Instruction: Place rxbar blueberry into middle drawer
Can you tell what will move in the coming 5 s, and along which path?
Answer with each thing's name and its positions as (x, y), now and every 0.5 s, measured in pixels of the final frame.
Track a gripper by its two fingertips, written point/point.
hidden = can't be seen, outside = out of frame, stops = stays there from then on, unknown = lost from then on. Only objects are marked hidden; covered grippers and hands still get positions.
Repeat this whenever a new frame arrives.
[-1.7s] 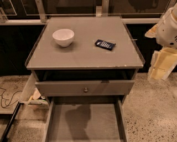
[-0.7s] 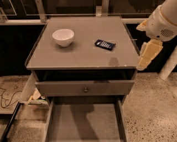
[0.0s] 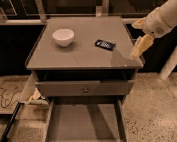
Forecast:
robot gripper with yellow fingers: (132, 58)/(132, 26) (127, 56)/(129, 26) (123, 53)/(127, 26) (119, 50)/(126, 26) (116, 49)/(124, 27) (112, 49)/(120, 31) (109, 50)/(118, 33) (107, 52)/(116, 34) (106, 53)/(115, 35) (106, 53)/(114, 36) (105, 53)/(113, 38)

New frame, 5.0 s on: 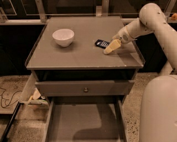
dark blue rxbar blueberry bar: (105, 45) (105, 45) (105, 45) (105, 45) (105, 45) (105, 45) (107, 44) (112, 45) (119, 55) (124, 70) (122, 79)
robot gripper with yellow fingers: (105, 53)/(113, 38) (106, 51)/(111, 39) (106, 49)/(110, 40) (106, 47)/(109, 41) (106, 47)/(109, 41) (107, 47)/(109, 41) (109, 47)/(111, 40) (114, 48)/(116, 40) (122, 59)/(124, 50) (126, 75)/(129, 65) (124, 83)/(127, 73)

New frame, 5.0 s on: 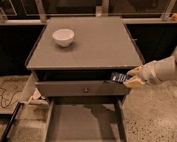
dark blue rxbar blueberry bar: (122, 79) (112, 91) (106, 99) (101, 104) (98, 105) (94, 109) (91, 112) (91, 114) (92, 115) (92, 116) (92, 119)
robot gripper with yellow fingers: (124, 83)/(127, 73) (114, 96)/(117, 86) (106, 105)/(109, 94) (101, 109)/(104, 99) (99, 110)/(102, 100) (95, 114)/(98, 104) (91, 117)/(94, 108) (91, 119)/(94, 110) (92, 120)/(94, 111) (92, 121)/(94, 111) (91, 123)/(94, 112)

